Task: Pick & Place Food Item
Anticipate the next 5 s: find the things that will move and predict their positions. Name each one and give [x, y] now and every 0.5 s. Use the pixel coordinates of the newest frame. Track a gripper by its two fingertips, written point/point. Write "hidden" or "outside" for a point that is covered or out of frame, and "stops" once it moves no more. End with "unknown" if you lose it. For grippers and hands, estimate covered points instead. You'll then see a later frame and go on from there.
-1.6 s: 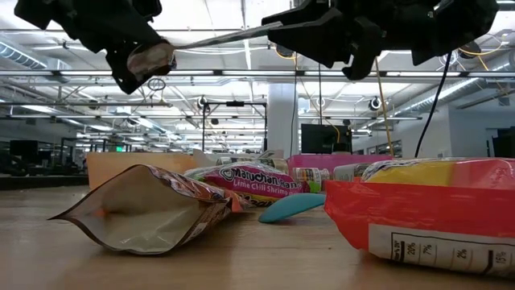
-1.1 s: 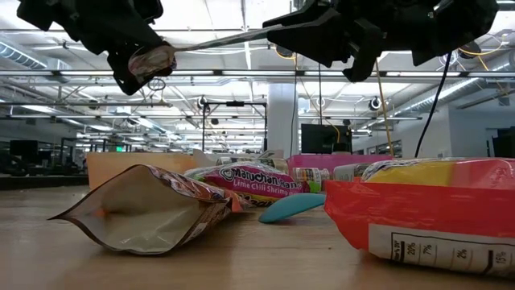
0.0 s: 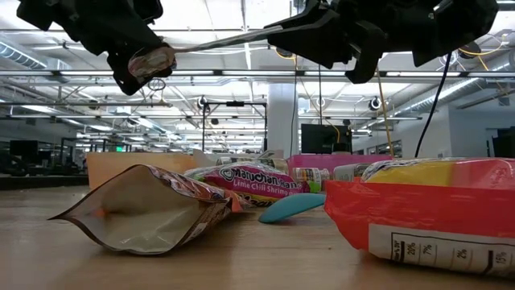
metal spoon: [221, 43] [220, 43] [220, 43] [223, 56] [229, 72] [235, 91] [234, 110] [233, 130] [235, 141] [238, 147] [240, 152]
robot's left gripper: [170, 72]/[160, 48] [170, 72]/[160, 47] [170, 71]/[160, 44] [190, 67]/[177, 34] [195, 11]/outside [202, 25]/[198, 4] [207, 17]/outside [207, 22]/[206, 6] [206, 27]/[205, 10] stops
robot's right gripper: [268, 42]/[264, 36] [269, 37]/[266, 34] [268, 37]/[267, 35] [266, 41]/[265, 40] [268, 65]/[268, 63] [261, 68]/[261, 67] [264, 100]/[265, 99] [247, 125]/[247, 123] [247, 128]/[247, 127] [248, 137]/[249, 135] [250, 140]/[251, 135]

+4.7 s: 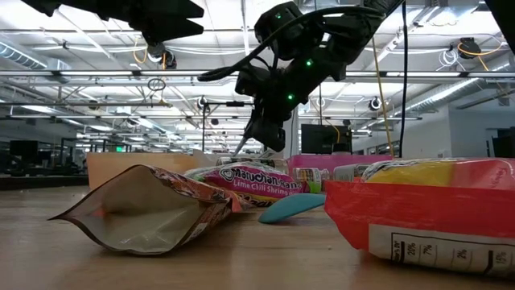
metal spoon: [239, 150] [240, 154] [242, 158] [243, 162] stops
robot's left gripper: [205, 29]/[205, 13] [205, 29]/[205, 13] [205, 30]/[205, 13] [205, 30]/[205, 13] [205, 30]/[205, 13] [204, 35]/[204, 18] [201, 46]/[201, 29] [203, 50]/[203, 32] [225, 79]/[229, 69] [228, 74]/[233, 61] [230, 92]/[238, 82]
robot's right gripper: [249, 138]/[250, 135] [250, 140]/[251, 136] [251, 147]/[252, 139] [252, 154]/[254, 142] [252, 154]/[254, 141] [244, 124]/[246, 108] [258, 63]/[260, 49] [314, 88]/[315, 75] [324, 71]/[330, 63] [326, 61]/[332, 55] [324, 60]/[330, 56]

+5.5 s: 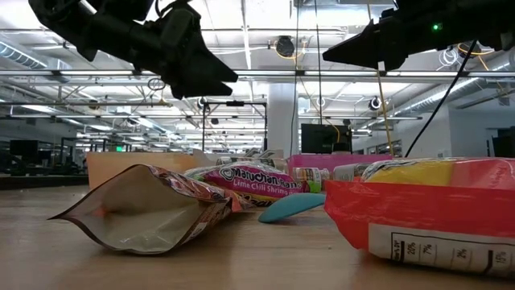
robot's left gripper: [234, 92]/[238, 78] [241, 98]/[247, 89] [246, 133]/[255, 132] [246, 131]/[255, 130] [243, 137]/[251, 134] [243, 137]/[253, 133] [242, 137]/[253, 134] [242, 137]/[253, 134] [240, 140]/[252, 137] [237, 162]/[250, 164] [234, 186]/[246, 191]
robot's right gripper: [324, 60]/[330, 56] [323, 63]/[329, 59] [324, 71]/[330, 66] stops

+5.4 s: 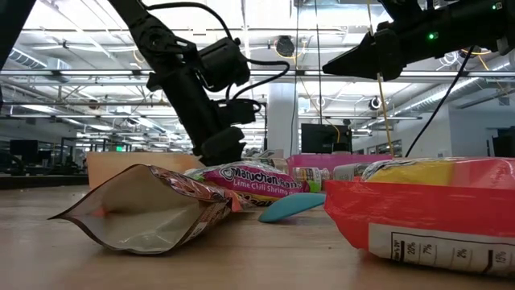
spice jar with tan powder: [252, 172] [252, 172] [246, 162] [248, 121] [250, 81] [252, 40] [264, 56] [264, 56] [273, 38] stops
robot's left gripper: [235, 185]/[246, 191] [239, 184]/[247, 188] [224, 172]/[230, 173] [218, 85]/[219, 71] [212, 12]/outside [246, 64]/[245, 45] [258, 73]/[258, 55] [258, 71]/[258, 53] [267, 57]/[266, 36] stops
robot's right gripper: [324, 73]/[330, 69] [324, 73]/[330, 69] [325, 75]/[330, 70] [324, 74]/[330, 69] [324, 70]/[329, 63] [322, 46]/[315, 53] [324, 54]/[313, 65] [314, 50]/[305, 56] [298, 51]/[291, 61] [288, 46]/[280, 57] [286, 42]/[281, 52]

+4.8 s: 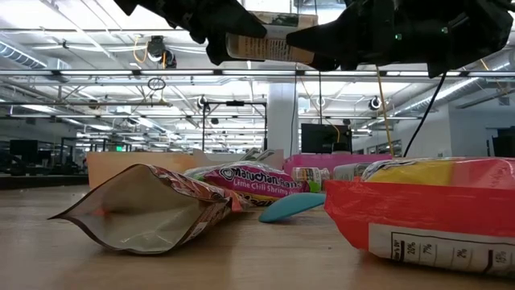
spice jar with tan powder: [272, 37] [272, 35] [273, 42] [272, 57] [272, 66] [286, 63] [303, 58] [300, 73] [300, 110] [323, 135] [337, 138]
robot's left gripper: [267, 57]/[265, 36] [267, 60]/[266, 35] [267, 61]/[268, 32] [268, 55]/[268, 26] [251, 28]/[251, 1] [196, 31]/[192, 5] [200, 67]/[203, 50] [207, 65]/[215, 46] [209, 63]/[215, 44] [208, 65]/[214, 47] [207, 71]/[213, 53]
robot's right gripper: [287, 42]/[281, 53] [286, 41]/[281, 51] [285, 49]/[281, 57] [285, 67]/[282, 72] [285, 72]/[282, 77] [300, 71]/[299, 74] [312, 61]/[313, 63] [310, 76]/[312, 74] [311, 112]/[311, 109] [335, 132]/[333, 132] [351, 134]/[352, 135]

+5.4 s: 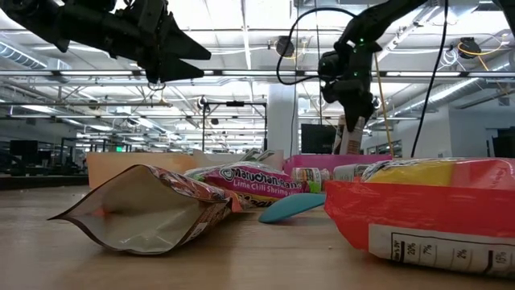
spice jar with tan powder: [348, 139] [347, 144] [346, 149] [346, 155] [347, 160] stops
robot's right gripper: [355, 133]/[362, 137] [354, 145]/[361, 149] [355, 148]/[360, 149] [358, 154]/[362, 155] [362, 155]/[364, 155] [362, 155]/[364, 155] [364, 155]/[366, 154] [364, 155]/[366, 154] [364, 155]/[366, 154] [365, 155]/[365, 154] [368, 153]/[367, 153]

